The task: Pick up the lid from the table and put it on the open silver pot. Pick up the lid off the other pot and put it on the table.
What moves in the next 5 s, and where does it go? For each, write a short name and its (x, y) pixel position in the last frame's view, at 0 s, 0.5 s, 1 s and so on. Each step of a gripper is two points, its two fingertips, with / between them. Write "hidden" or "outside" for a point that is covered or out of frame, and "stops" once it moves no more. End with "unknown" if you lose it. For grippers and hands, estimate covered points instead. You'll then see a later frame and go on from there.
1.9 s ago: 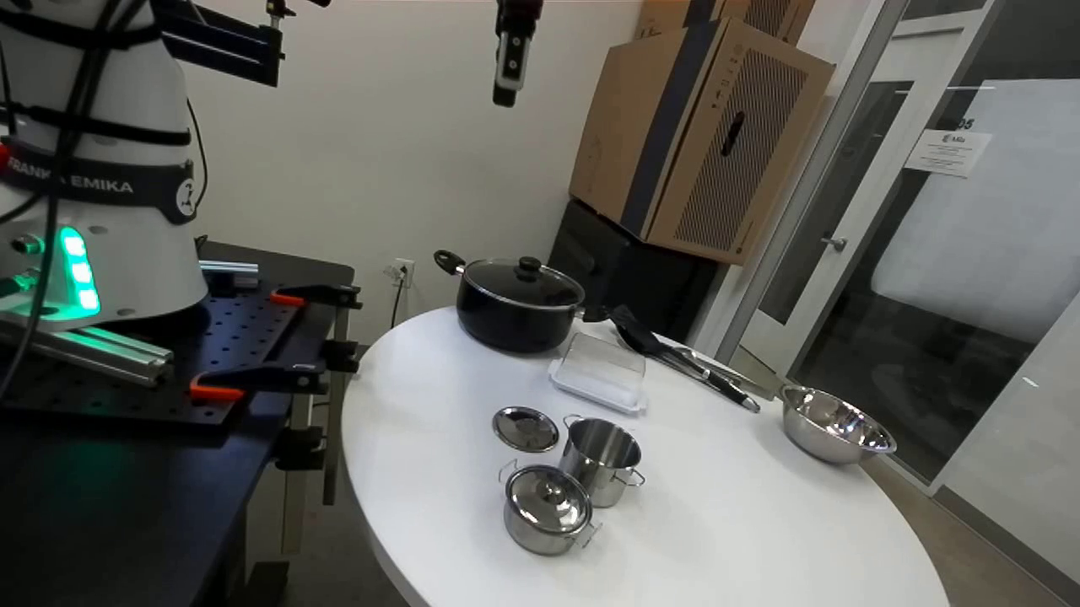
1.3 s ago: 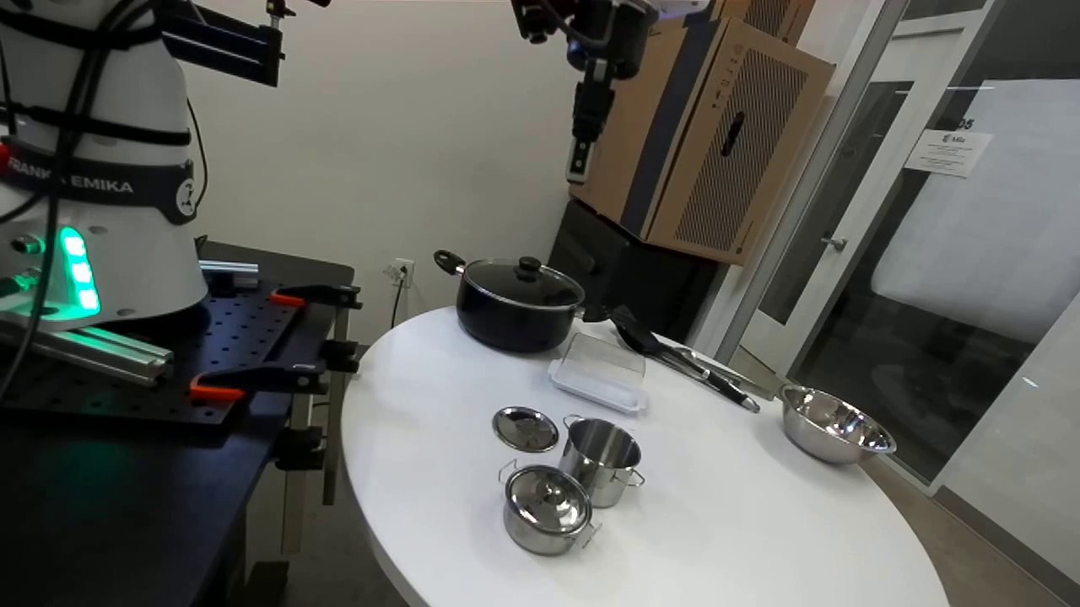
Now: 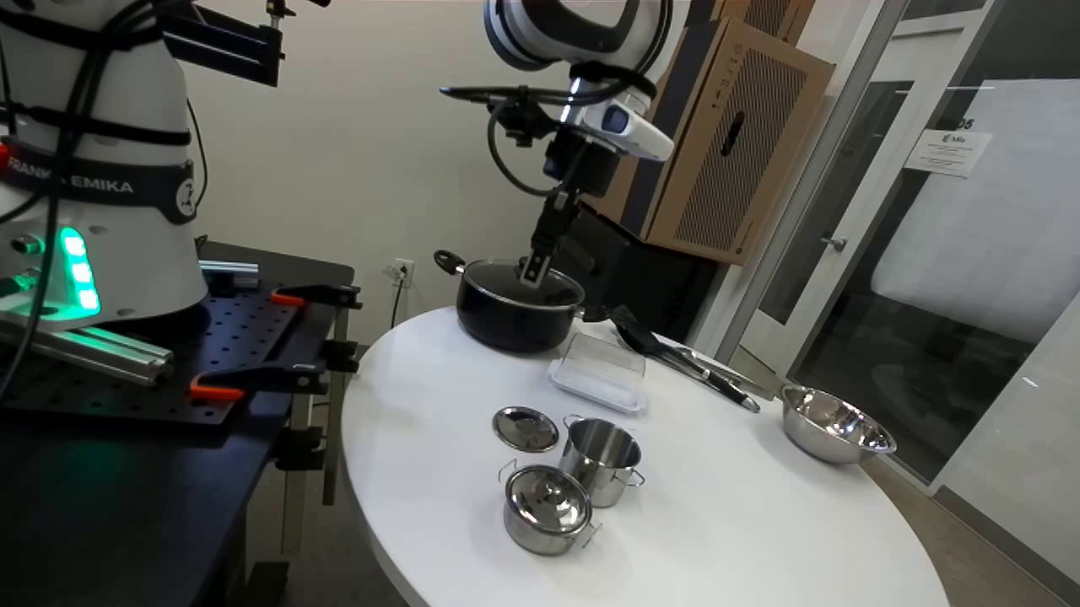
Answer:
small silver lid: (525, 428) (525, 428) (525, 428) (525, 428) (525, 428) (525, 428) (525, 428) (525, 432) (526, 433) (531, 411) (554, 385)
gripper: (531, 287)/(540, 277) (518, 351)/(523, 338) (521, 368)/(524, 354) (515, 387)/(521, 368) (523, 414)/(529, 387) (524, 426)/(528, 397) (527, 435)/(530, 408) (527, 435)/(529, 425) (531, 431)/(531, 430) (534, 413)/(534, 412) (552, 383)/(552, 382)

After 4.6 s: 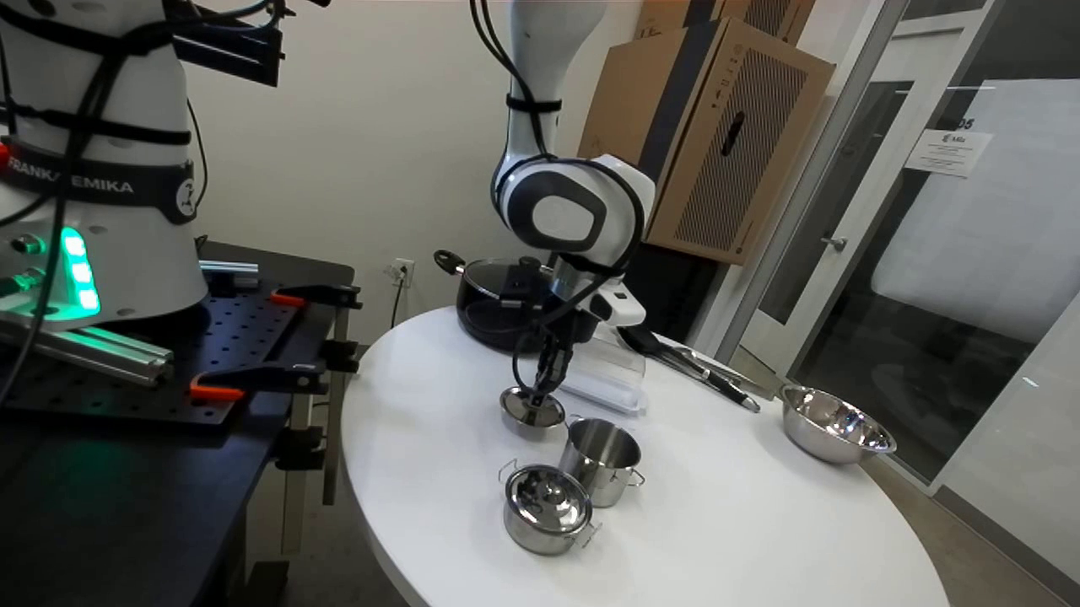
small silver lid: (532, 406) (560, 379) (595, 382) (604, 404) (601, 429) (603, 436) stops
gripper: (535, 406)/(535, 405) (561, 379)/(561, 378) (602, 374)/(602, 373) (611, 405)/(612, 405) (600, 429)/(600, 428) (606, 434)/(606, 433) (607, 437)/(608, 436) (608, 438)/(608, 438) (607, 442)/(610, 436) (602, 447)/(617, 423) (602, 424)/(618, 394)

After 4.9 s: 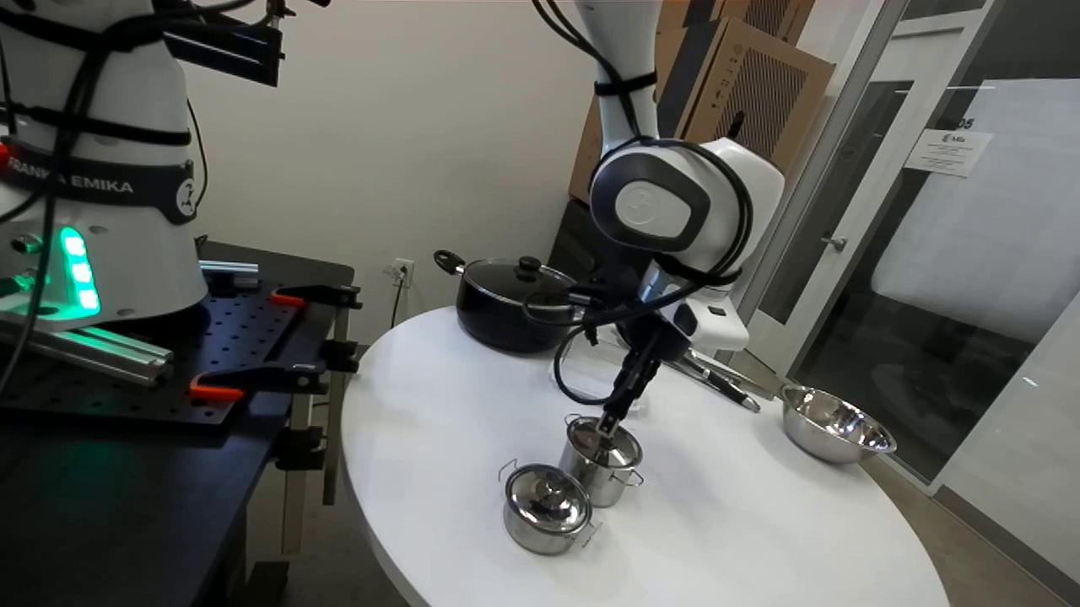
gripper: (604, 435)/(621, 403) (584, 400)/(594, 371) (541, 400)/(546, 371) (507, 449)/(504, 409) (529, 494)/(526, 442) (539, 480)/(535, 432) (539, 483)/(535, 435) (542, 495)/(541, 445) (551, 520)/(556, 465) stops

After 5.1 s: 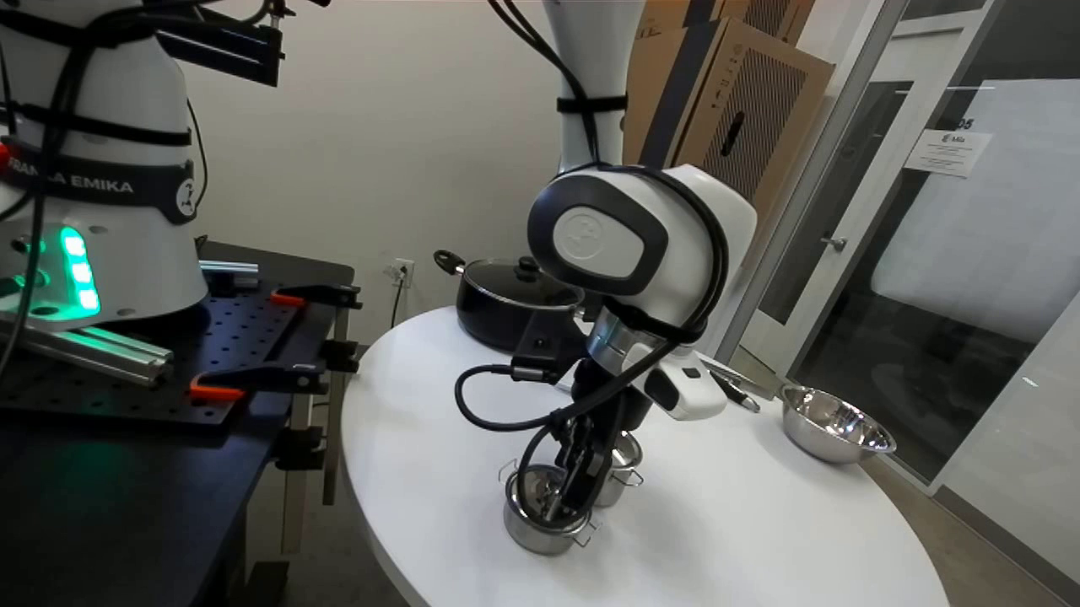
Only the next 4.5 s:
small silver lid: (548, 499) (547, 502) (547, 502) (543, 486) (531, 451) (502, 419) (482, 408) (480, 403) stops
gripper: (555, 524)/(561, 470) (550, 519)/(555, 485) (555, 504)/(556, 493) (552, 494)/(553, 484) (541, 450)/(542, 440) (511, 416)/(510, 407) (491, 402)/(489, 396) (488, 398)/(486, 392) (488, 394)/(484, 383) (502, 391)/(492, 364)

